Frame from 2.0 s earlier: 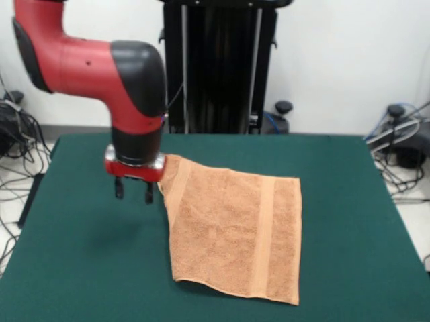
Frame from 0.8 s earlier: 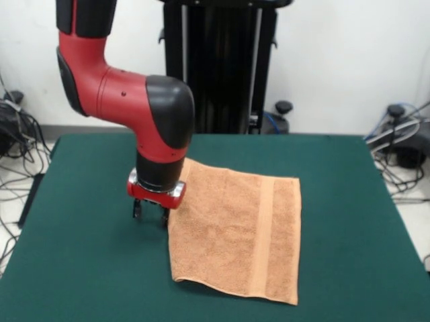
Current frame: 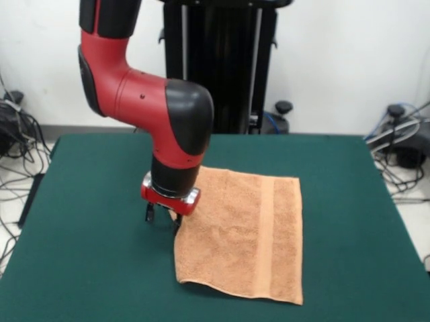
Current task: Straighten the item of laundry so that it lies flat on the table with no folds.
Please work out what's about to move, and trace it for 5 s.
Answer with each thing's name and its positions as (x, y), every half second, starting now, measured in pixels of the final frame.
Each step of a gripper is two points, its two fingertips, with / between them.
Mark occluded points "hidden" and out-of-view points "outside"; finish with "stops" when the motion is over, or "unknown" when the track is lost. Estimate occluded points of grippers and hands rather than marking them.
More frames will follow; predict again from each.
orange towel: (234, 229) (238, 231) (240, 232) (242, 233) (243, 233) (244, 233) (251, 234) (261, 235) (262, 235) (266, 235) (278, 236)
gripper: (172, 231)/(152, 224) (178, 237)/(159, 229) (182, 241)/(163, 232) (186, 243)/(166, 234) (187, 243)/(168, 233) (190, 241)/(170, 231) (208, 243)/(188, 233) (227, 247)/(207, 237) (225, 249)/(205, 238) (231, 244)/(211, 233) (270, 245)/(250, 233)

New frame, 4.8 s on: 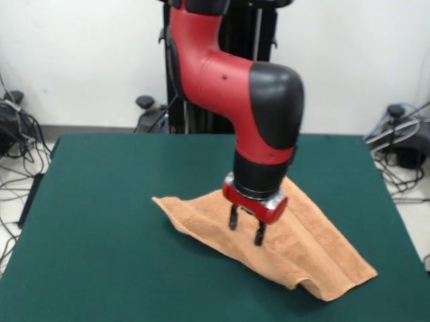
orange towel: (273, 236) (287, 236) (279, 246) (279, 246) (278, 247) (277, 248) (277, 249) (275, 249) (269, 247) stops
gripper: (250, 243)/(231, 231) (281, 246)/(261, 234) (278, 248)/(259, 236) (253, 252)/(235, 239) (210, 250)/(194, 236) (209, 269)/(192, 255) (208, 271)/(191, 257) (207, 271)/(190, 257) (186, 258)/(170, 244) (165, 241)/(165, 241) (167, 239)/(167, 239)

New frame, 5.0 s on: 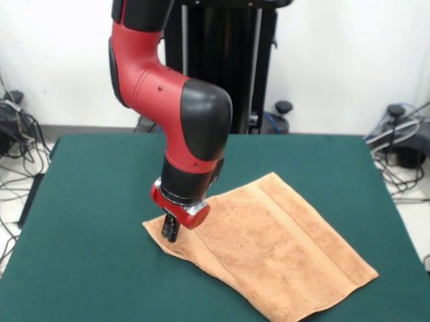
gripper: (167, 239)/(167, 239) (169, 239)/(168, 238) (176, 245)/(160, 232) (176, 245)/(160, 233) (185, 246)/(167, 233) (202, 258)/(184, 245) (216, 269)/(200, 255) (214, 272)/(198, 258) (214, 273)/(197, 258) (213, 293)/(195, 277) (212, 297)/(194, 280)

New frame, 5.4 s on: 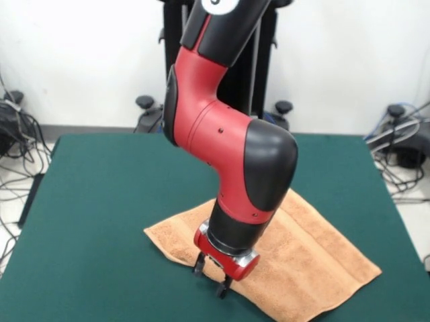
orange towel: (269, 248) (269, 248) (269, 248) (269, 248) (269, 248) (269, 248) (269, 248) (265, 248) (264, 250) (259, 255) (242, 270)
gripper: (215, 296)/(197, 280) (224, 295)/(205, 279) (231, 277)/(215, 261) (236, 252)/(229, 231) (228, 246)/(228, 225) (237, 243)/(244, 225) (235, 248)/(244, 231) (219, 260)/(229, 243) (219, 260)/(228, 243) (215, 263)/(224, 245) (194, 289)/(204, 267)

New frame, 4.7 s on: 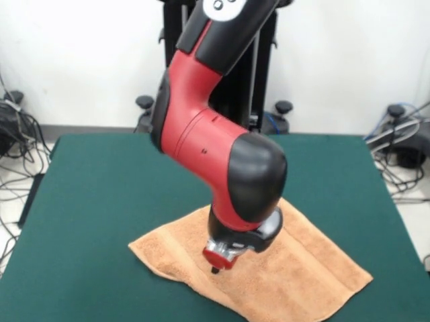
orange towel: (255, 258) (233, 277) (237, 277) stops
gripper: (213, 266)/(222, 247) (192, 293)/(202, 270) (211, 296)/(222, 274) (275, 258)/(285, 236) (248, 197)/(261, 178) (147, 145)/(160, 131) (117, 101)/(127, 90) (174, 71)/(179, 59) (176, 67)/(180, 53) (160, 89)/(164, 76) (170, 110)/(171, 95)

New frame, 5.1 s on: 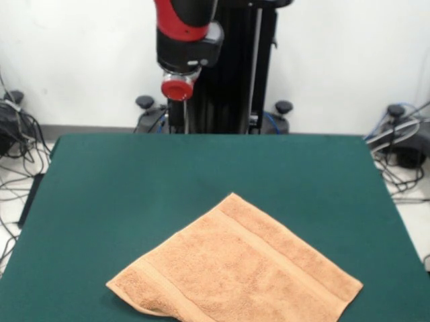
gripper: (172, 115)/(173, 100) (167, 136)/(167, 121) (176, 150)/(175, 133) (200, 167)/(198, 150) (198, 180)/(197, 163) (210, 194)/(209, 177) (234, 202)/(232, 185) (234, 213)/(232, 195) (235, 223)/(233, 205) (244, 224)/(242, 206) (253, 222)/(250, 204)

